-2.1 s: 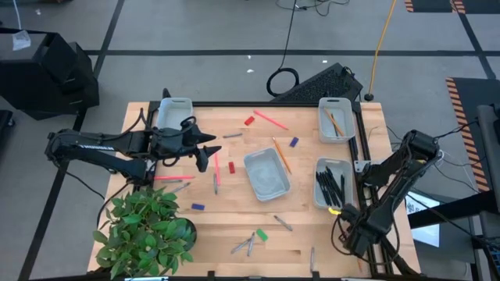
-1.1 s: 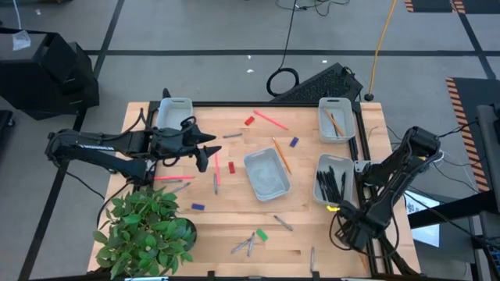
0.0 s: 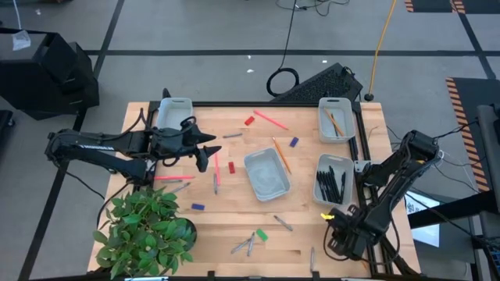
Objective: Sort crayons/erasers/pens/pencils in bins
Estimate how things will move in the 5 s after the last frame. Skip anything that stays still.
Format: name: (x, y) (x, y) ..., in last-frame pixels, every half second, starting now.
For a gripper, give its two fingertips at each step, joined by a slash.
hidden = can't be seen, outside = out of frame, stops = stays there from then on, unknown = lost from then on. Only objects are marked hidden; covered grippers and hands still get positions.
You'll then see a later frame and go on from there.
robot's right gripper: (335, 235)/(339, 230) (342, 230)/(346, 225) (341, 232)/(345, 227) (343, 231)/(344, 230) (342, 230)/(343, 230) (334, 227)/(334, 227) (317, 224)/(317, 224) (326, 229)/(326, 229) (347, 235)/(350, 231) (344, 240)/(347, 237) (344, 239)/(345, 238)

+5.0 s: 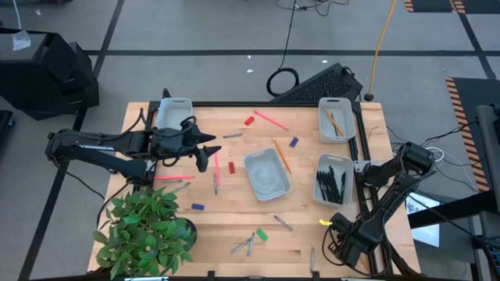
orange pencil: (355, 250) hidden hidden hidden hidden (332, 117) (333, 120) (333, 123) (330, 124) (330, 124) hidden
robot's right gripper: (344, 239)/(345, 238) (334, 235)/(335, 235) (327, 231)/(327, 230) (307, 208)/(308, 207) (309, 132)/(310, 131) (331, 94)/(332, 94) (333, 108)/(334, 108) (328, 112)/(331, 110) (320, 100)/(324, 99) (312, 121)/(315, 118) (307, 133)/(310, 131)

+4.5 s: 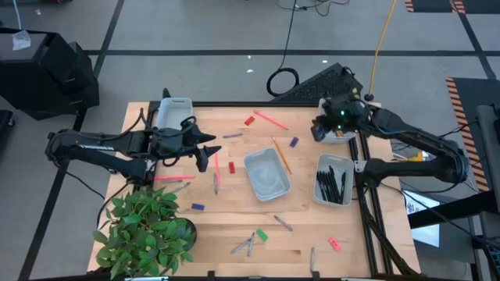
potted green plant: (145, 233) (145, 233) (145, 233) (145, 233) (145, 233) (145, 233) (143, 240) stops
robot's left gripper: (217, 138)/(222, 147) (217, 138)/(222, 147) (218, 135)/(223, 145) (219, 134)/(224, 143) (223, 146)/(227, 155) (222, 164)/(224, 175) (219, 193)/(219, 206) (218, 197)/(217, 210) (218, 196)/(218, 210) stops
robot's right gripper: (312, 121)/(315, 118) (307, 133)/(310, 131) (304, 147)/(306, 144) (297, 165)/(298, 162) (294, 195)/(294, 193) (284, 222)/(284, 221) (273, 253)/(273, 252) (289, 243)/(293, 233) (285, 233)/(288, 227) stops

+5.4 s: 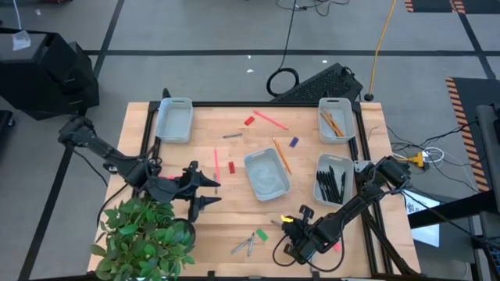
gray crayon: (281, 226) (273, 225) (254, 209) hidden hidden hidden hidden hidden hidden (265, 179) (265, 179)
robot's left gripper: (221, 186)/(222, 199) (223, 179)/(225, 192) (224, 176)/(226, 189) (223, 176)/(225, 189) (222, 176)/(224, 189) (224, 172)/(226, 185) (230, 141)/(234, 152) (224, 115)/(230, 126) (221, 122)/(227, 132) (232, 126)/(237, 136) (237, 135)/(241, 146)
robot's right gripper: (287, 230)/(288, 229) (282, 228)/(283, 227) (261, 217)/(262, 217) (255, 179)/(255, 178) (264, 161)/(265, 160) (265, 177)/(265, 177) (262, 179)/(262, 178) (267, 180)/(268, 179) (264, 180)/(267, 175) (305, 231)/(299, 226) (313, 264)/(303, 258)

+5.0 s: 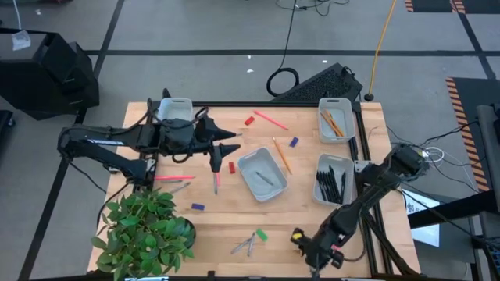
gray crayon: hidden hidden (310, 261) (306, 254) (293, 226) (268, 194) hidden hidden hidden hidden (264, 185)
robot's left gripper: (237, 135)/(241, 146) (237, 139)/(241, 151) (237, 139)/(241, 150) (237, 139)/(241, 150) (238, 141)/(241, 152) (230, 145)/(233, 156) (211, 134)/(214, 145) (204, 135)/(207, 146) (204, 144)/(209, 153) (211, 153)/(218, 161) (205, 169)/(214, 175)
robot's right gripper: (313, 264)/(303, 258) (317, 262)/(309, 259) (312, 259)/(311, 258) (309, 255)/(308, 254) (294, 232)/(293, 231) (268, 195)/(268, 194) (245, 180)/(246, 179) (246, 173)/(246, 172) (259, 180)/(260, 179) (259, 181)/(263, 176) (266, 162)/(267, 159)

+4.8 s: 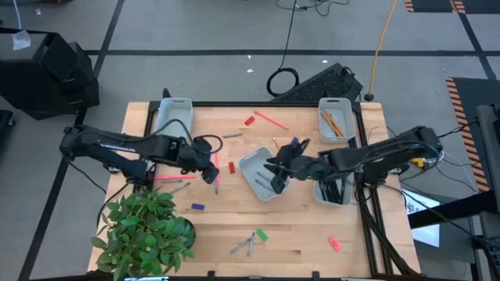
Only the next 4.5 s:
gray crayon: (216, 183) (216, 183) (216, 183) (215, 184) (214, 184) (220, 176) (229, 163) (238, 150) hidden hidden
robot's left gripper: (208, 162)/(216, 169) (203, 170)/(213, 175) (202, 179)/(213, 182) (208, 187)/(219, 189) (212, 189)/(215, 189) (199, 189)/(201, 190) (203, 165)/(205, 165) (239, 156)/(240, 156) (258, 160)/(258, 160) (266, 176)/(266, 176)
robot's right gripper: (264, 166)/(266, 162) (276, 160)/(277, 157) (288, 160)/(289, 156) (287, 165)/(288, 161) (287, 164)/(288, 160) (287, 164)/(288, 160) (289, 154)/(291, 151) (285, 156)/(287, 151) (293, 156)/(295, 149) (306, 157)/(309, 151)

